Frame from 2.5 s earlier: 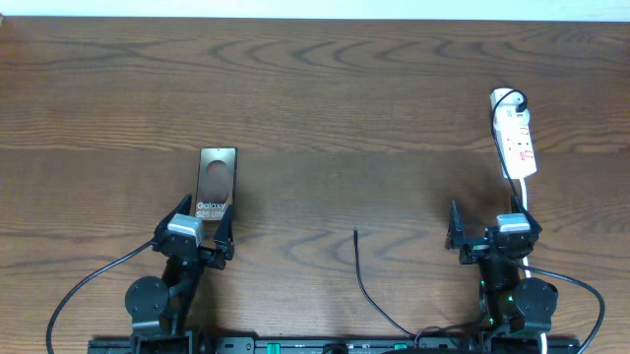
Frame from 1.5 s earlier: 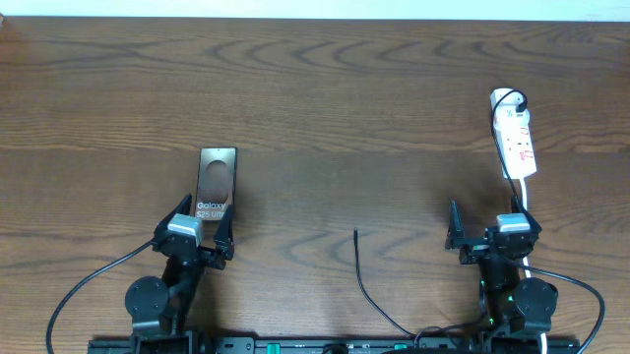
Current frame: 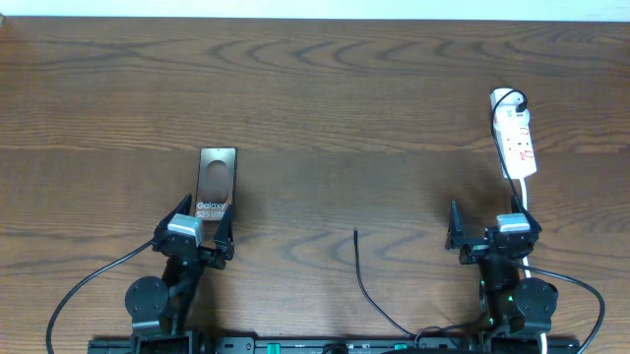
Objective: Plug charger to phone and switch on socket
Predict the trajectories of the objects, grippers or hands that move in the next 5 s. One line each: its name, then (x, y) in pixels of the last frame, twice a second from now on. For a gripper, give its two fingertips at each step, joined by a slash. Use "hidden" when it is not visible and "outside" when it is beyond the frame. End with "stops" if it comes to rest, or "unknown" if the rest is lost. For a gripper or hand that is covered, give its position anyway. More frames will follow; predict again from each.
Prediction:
robot's left gripper: (195, 199)/(231, 208) (195, 199)/(231, 208) (195, 199)/(231, 208) (195, 199)/(231, 208) (194, 198)/(230, 207) (175, 177)/(214, 183) (171, 156)/(209, 155) (195, 171)/(217, 168) (186, 174)/(229, 168) (182, 168)/(226, 164) (190, 182)/(232, 178)

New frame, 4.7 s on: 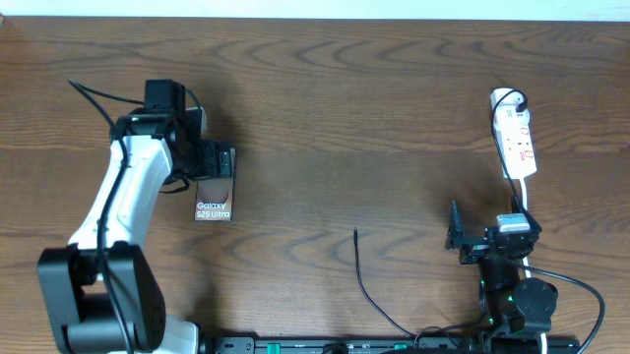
robot's left gripper: (184, 172)/(228, 168) (192, 185)/(234, 181) (199, 182)/(240, 181) (198, 179)/(239, 180) (198, 182)/(239, 182) (198, 182)/(239, 183) (197, 189)/(238, 190) stops

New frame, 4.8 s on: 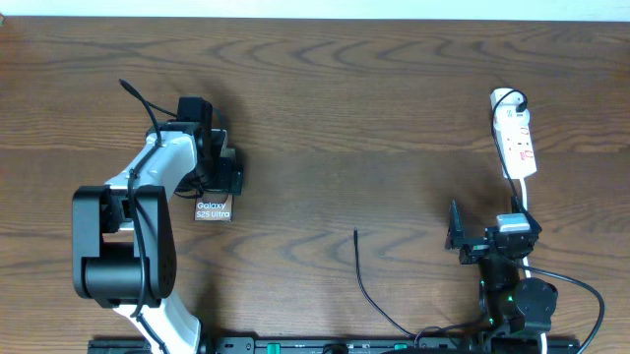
Galaxy smartphone: (216, 184) (216, 184) (216, 184) (213, 184) (213, 184) (213, 184) (213, 184) (212, 183) (212, 179) (234, 153) (269, 145)
robot's left gripper: (195, 186)/(236, 189) (195, 186)/(236, 188) (195, 186)/(236, 188) (197, 185)/(233, 188) (199, 185)/(232, 188) (200, 185)/(231, 187) (200, 185)/(231, 187) (200, 185)/(231, 187) (200, 186)/(231, 188) (214, 146)/(246, 142) (268, 159)/(282, 130)

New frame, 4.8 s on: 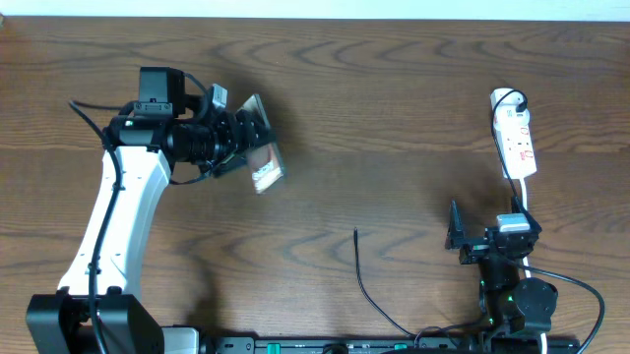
Galaxy smartphone: (261, 144) (282, 147) (284, 144) (285, 144) (285, 143) (286, 143) (287, 144) (252, 167) (226, 184) stops
robot's left gripper: (250, 154)/(273, 136) (278, 162)/(286, 126) (282, 158)/(288, 120) (285, 160)/(288, 119) (286, 160)/(287, 118) (287, 160)/(288, 118) (287, 160)/(288, 118) (244, 181)/(253, 145) (213, 199)/(225, 165) stops
robot's right gripper: (455, 203)/(510, 198) (455, 203)/(510, 198) (455, 203)/(510, 198) (455, 203)/(510, 198) (455, 203)/(510, 198) (455, 203)/(510, 198) (455, 203)/(510, 198) (454, 203)/(510, 198) (455, 203)/(510, 198) (455, 203)/(510, 198) (430, 212)/(481, 194)

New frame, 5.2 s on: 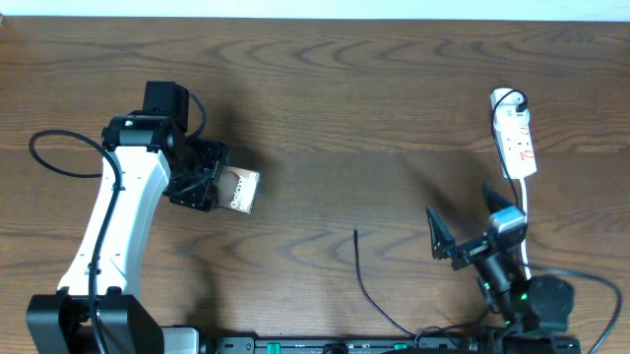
Galaxy smartphone: (225, 187) (232, 182) (239, 178) (253, 177) (266, 182) (276, 184) (277, 184) (278, 184) (279, 185) (280, 185) (287, 182)
robot's left gripper: (215, 200)/(226, 166) (215, 199)/(226, 165) (218, 193)/(226, 158) (247, 192)/(254, 157) (261, 197)/(268, 162) (271, 200)/(279, 164) (273, 200)/(280, 165) (273, 200)/(280, 165) (275, 201)/(283, 165) (275, 199)/(283, 164) (274, 204)/(285, 160)
robot's right gripper: (430, 206)/(480, 185) (383, 153)/(388, 124) (329, 139)/(338, 155) (292, 159)/(304, 170) (275, 179)/(288, 182) (276, 182)/(284, 183) stops

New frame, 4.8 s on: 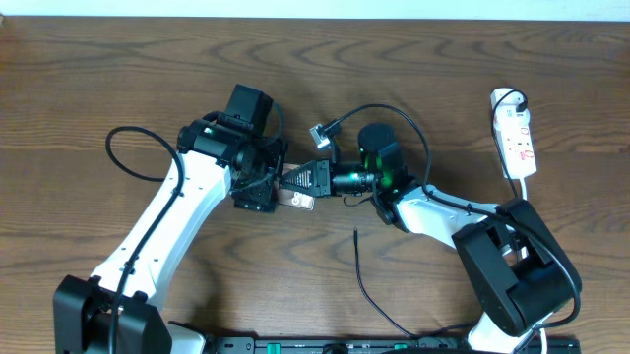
Galaxy smartphone: (281, 185) (297, 179) (316, 166) (333, 139) (335, 119) (332, 116) (307, 127) (296, 131) (295, 133) (291, 137) (290, 138)
robot's left gripper: (274, 203)/(283, 161) (279, 205)/(290, 161) (282, 186)/(304, 147) (290, 135)/(321, 117) (299, 125)/(323, 105) (291, 138)/(295, 109) (292, 137)/(286, 105) (285, 141)/(284, 111) (277, 138)/(278, 109) (277, 140)/(278, 110) (277, 135)/(277, 116)
robot's right gripper: (281, 181)/(281, 181) (287, 179)/(287, 179) (321, 163)/(322, 163) (341, 140)/(341, 141) (342, 119)/(342, 119) (342, 117)/(342, 117) (317, 128)/(317, 128) (303, 132)/(303, 132) (302, 133)/(302, 134) (296, 138)/(296, 138) (296, 138)/(296, 139)

